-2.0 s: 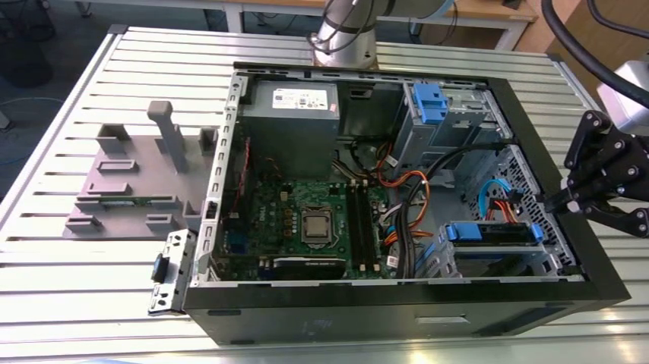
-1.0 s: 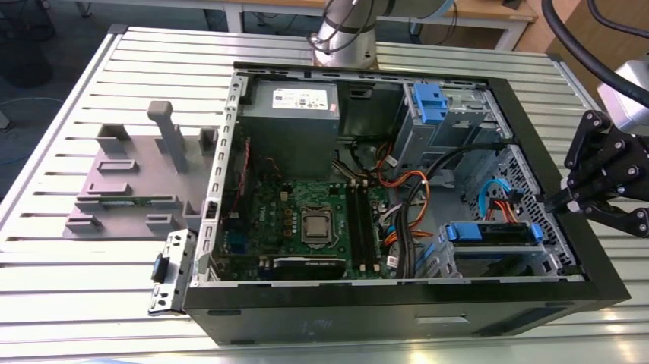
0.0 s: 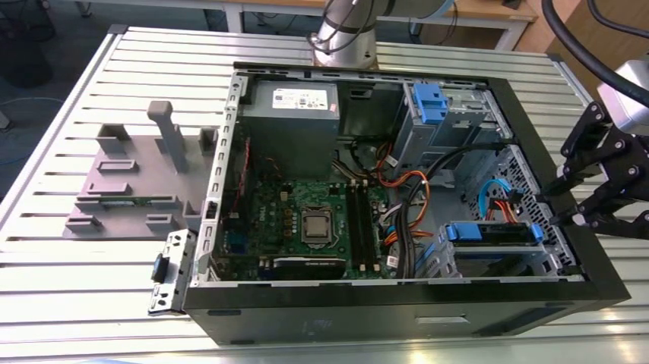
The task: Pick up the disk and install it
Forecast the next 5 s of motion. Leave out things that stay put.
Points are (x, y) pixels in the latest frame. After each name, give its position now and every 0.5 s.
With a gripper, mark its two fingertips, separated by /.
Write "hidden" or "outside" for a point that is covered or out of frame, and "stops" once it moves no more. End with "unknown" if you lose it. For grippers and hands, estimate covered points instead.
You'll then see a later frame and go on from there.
gripper: (549, 193)/(558, 220) (549, 193)/(558, 220) (548, 193)/(557, 220) (546, 193)/(556, 220) (544, 193)/(553, 220) (543, 192)/(552, 219) (542, 190)/(551, 217) (541, 189)/(550, 215) (540, 187)/(549, 213) (536, 186)/(545, 213) (530, 185)/(538, 211)

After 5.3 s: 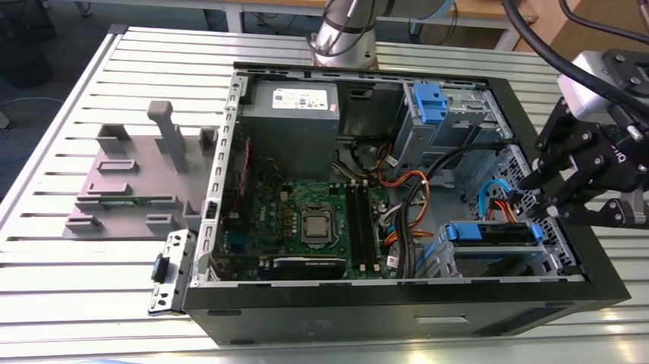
gripper: (526, 187)/(535, 213) (519, 186)/(528, 212) (515, 187)/(523, 212) (514, 188)/(522, 213) (514, 188)/(522, 213) (516, 198)/(518, 203) stops

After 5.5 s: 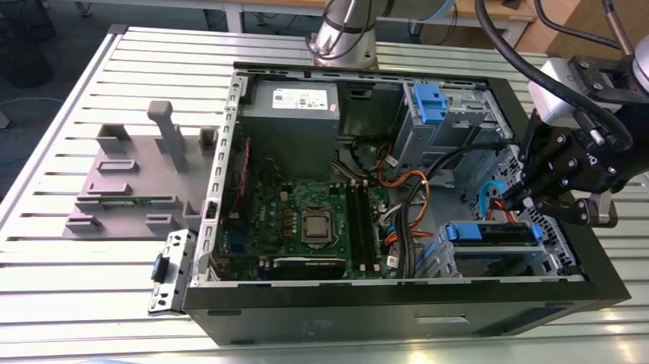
gripper: (511, 200)/(512, 205) (510, 200)/(511, 205) (509, 200)/(510, 205) (501, 202)/(502, 207) (500, 202)/(502, 207) (501, 207)/(503, 212) (502, 210)/(504, 215) (503, 211)/(504, 216) (504, 214)/(505, 220) stops

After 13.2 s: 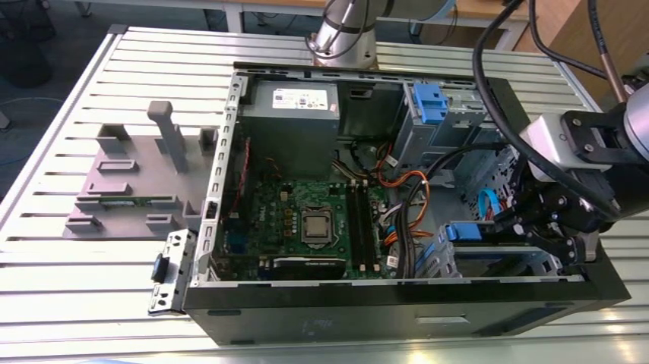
gripper: (502, 222)/(504, 227) (503, 221)/(505, 226) (503, 220)/(505, 225) (503, 220)/(504, 225) (502, 220)/(503, 226) (501, 221)/(502, 226) (501, 221)/(502, 226) (500, 221)/(502, 227) (499, 216)/(503, 232) (501, 213)/(506, 230) (508, 206)/(513, 223)

